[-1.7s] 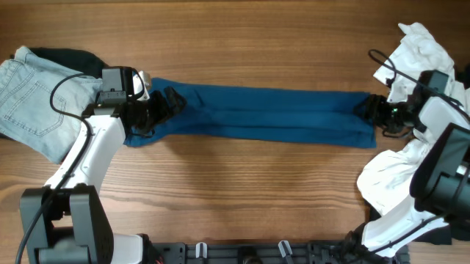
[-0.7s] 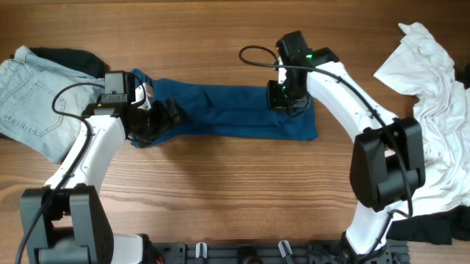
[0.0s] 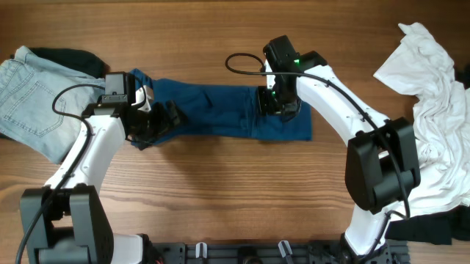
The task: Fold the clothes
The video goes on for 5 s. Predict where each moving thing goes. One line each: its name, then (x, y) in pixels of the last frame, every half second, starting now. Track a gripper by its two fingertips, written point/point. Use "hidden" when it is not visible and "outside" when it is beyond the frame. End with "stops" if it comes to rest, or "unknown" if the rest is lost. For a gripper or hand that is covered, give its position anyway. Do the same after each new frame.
dark blue shirt: (220, 111) (220, 111) (220, 111) (220, 111) (214, 111) (202, 114) (190, 117) (198, 121) (202, 123) (204, 124) (205, 119)
robot's left gripper: (160, 135)/(185, 118) (159, 137)/(185, 120) (159, 136)/(185, 119) (143, 123)/(172, 109) (124, 110)/(154, 101) (132, 116)/(133, 116) (115, 93)/(116, 92) (175, 91)/(176, 91) (201, 94)/(202, 93) (212, 93)/(213, 93) (201, 93)/(226, 90)
robot's right gripper: (257, 112)/(273, 112) (254, 109)/(260, 109) (252, 99)/(253, 99) (251, 112)/(262, 110) (257, 92)/(281, 89) (293, 82)/(317, 84) (273, 111)/(282, 109) (255, 117)/(265, 115) (247, 123)/(257, 121) (270, 97)/(281, 97) (283, 84)/(295, 84)

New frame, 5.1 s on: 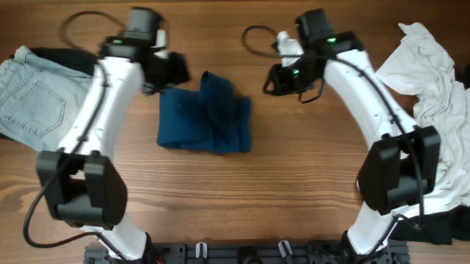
dark blue shirt: (206, 118) (206, 118) (211, 121) (216, 128) (217, 136) (213, 137) (214, 133) (212, 133) (146, 113) (46, 90) (40, 103)
robot's left gripper: (165, 85)/(189, 76) (139, 93)/(162, 80) (143, 96)/(166, 84) (170, 116)/(193, 110) (162, 127)/(183, 118) (170, 148)/(175, 145) (157, 109)/(184, 92) (213, 130)/(226, 126) (131, 79)/(133, 78) (6, 88)/(23, 72) (51, 89)/(71, 62)
robot's right gripper: (263, 91)/(274, 89) (226, 122)/(229, 120) (264, 131)/(272, 132) (252, 124)/(257, 124) (263, 124)/(267, 124) (247, 141)/(250, 140) (264, 107)/(280, 103) (267, 111)/(283, 109) (276, 108)/(291, 106) (276, 108)/(291, 106) (269, 107)/(292, 106)

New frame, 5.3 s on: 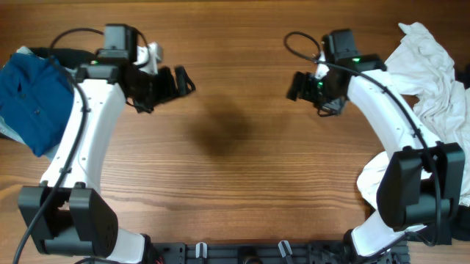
robot's left gripper: (161, 99)/(191, 88) (186, 133)/(225, 137) (107, 159)/(151, 152) (79, 184)/(124, 171) (79, 184)/(123, 171) (79, 184)/(123, 171) (79, 184)/(123, 171) (78, 185)/(122, 171) (85, 166)/(123, 150) (114, 141)/(154, 138) (113, 142)/(153, 139)
robot's right gripper: (288, 96)/(317, 106) (314, 113)/(348, 124) (329, 133)/(366, 144) (348, 142)/(386, 157) (347, 132)/(386, 139) (319, 139)/(358, 128) (314, 143)/(351, 132) stops

